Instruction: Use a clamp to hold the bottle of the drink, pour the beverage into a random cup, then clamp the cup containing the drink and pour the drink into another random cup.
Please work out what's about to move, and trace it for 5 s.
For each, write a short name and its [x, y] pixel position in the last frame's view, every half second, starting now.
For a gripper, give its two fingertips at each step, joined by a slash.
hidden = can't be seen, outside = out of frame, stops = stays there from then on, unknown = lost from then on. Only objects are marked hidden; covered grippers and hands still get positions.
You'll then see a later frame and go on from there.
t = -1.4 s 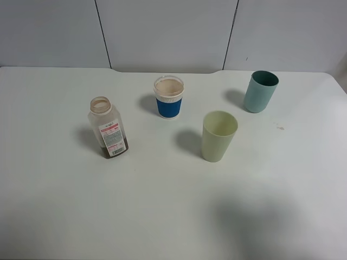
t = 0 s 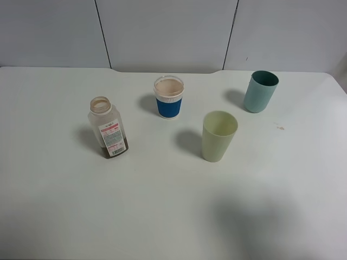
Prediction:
clear plastic drink bottle: [108, 129] [108, 129] [108, 129] [108, 129] [108, 129] [108, 129] [108, 129] [108, 129] [113, 131] [105, 122] [56, 94]
left gripper: outside outside outside [89, 150]/[50, 128] [111, 151]/[75, 132] [121, 153]/[86, 134] [132, 144]/[96, 126] [137, 142]/[100, 124] [128, 138]/[106, 128] [120, 129]/[97, 120] [74, 99]/[46, 94]

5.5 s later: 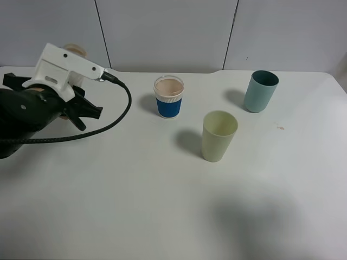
clear plastic drink bottle: [69, 83] [97, 67] [125, 73] [150, 83] [165, 90] [176, 89] [184, 86] [188, 82] [192, 78] [193, 76] [188, 73]
left gripper: [85, 92]/[58, 81] [109, 80]/[87, 62] [136, 86]/[116, 64] [158, 96]/[143, 71] [169, 104]/[161, 76] [176, 103]/[174, 75] [183, 100]/[185, 72] [186, 97]/[191, 69] [189, 93]/[197, 66] [188, 91]/[198, 64] [185, 88]/[194, 61]

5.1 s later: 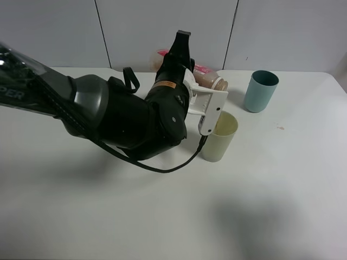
clear plastic drink bottle: [188, 72] [187, 71] [186, 70] [185, 68] [188, 65] [192, 62] [198, 51] [203, 58] [198, 65] [166, 59] [111, 61]
left gripper: [184, 87]/[193, 60] [183, 86]/[193, 60] [182, 85]/[193, 59] [181, 83]/[193, 57] [182, 80]/[198, 56] [184, 78]/[202, 55] [190, 67]/[209, 46] [194, 72]/[208, 48] [190, 79]/[197, 50] [167, 72]/[146, 40] [131, 72]/[100, 63]

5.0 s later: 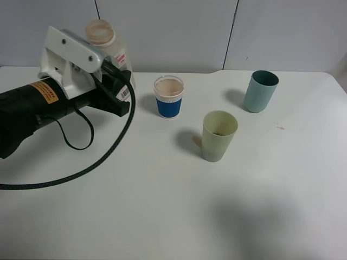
clear plastic drink bottle: [111, 61] [66, 61] [68, 79] [75, 101] [79, 108] stops
left gripper: [131, 72]/[100, 63] [88, 68]/[59, 64] [87, 86]/[60, 80] [92, 106]/[67, 99] [95, 113]/[71, 106] [95, 114]/[72, 107] [102, 118]/[68, 103] [89, 119]/[50, 101] [32, 67]/[7, 61] outside outside

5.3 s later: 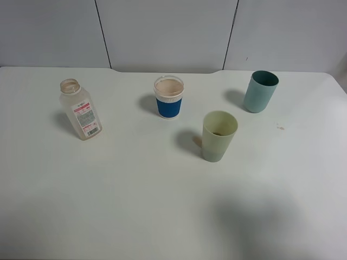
right gripper: outside outside outside outside outside outside outside outside [302, 68]/[306, 61] [270, 90]/[287, 75] [238, 111]/[268, 90]

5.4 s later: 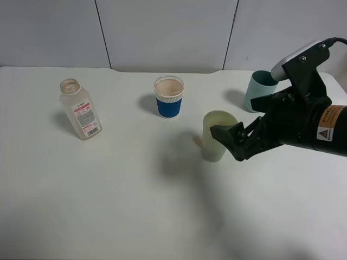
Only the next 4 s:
pale green cup: [218, 136] [218, 136] [218, 136] [218, 136] [217, 135] [217, 136] [217, 136] [216, 136] [224, 131]
right gripper: [210, 130]/[251, 103] [220, 129]/[263, 107] [225, 139]/[266, 117] [218, 149]/[256, 125] [209, 149]/[245, 127] [206, 149]/[240, 128] [203, 148]/[235, 129] [200, 147]/[230, 131] [206, 142]/[237, 127]

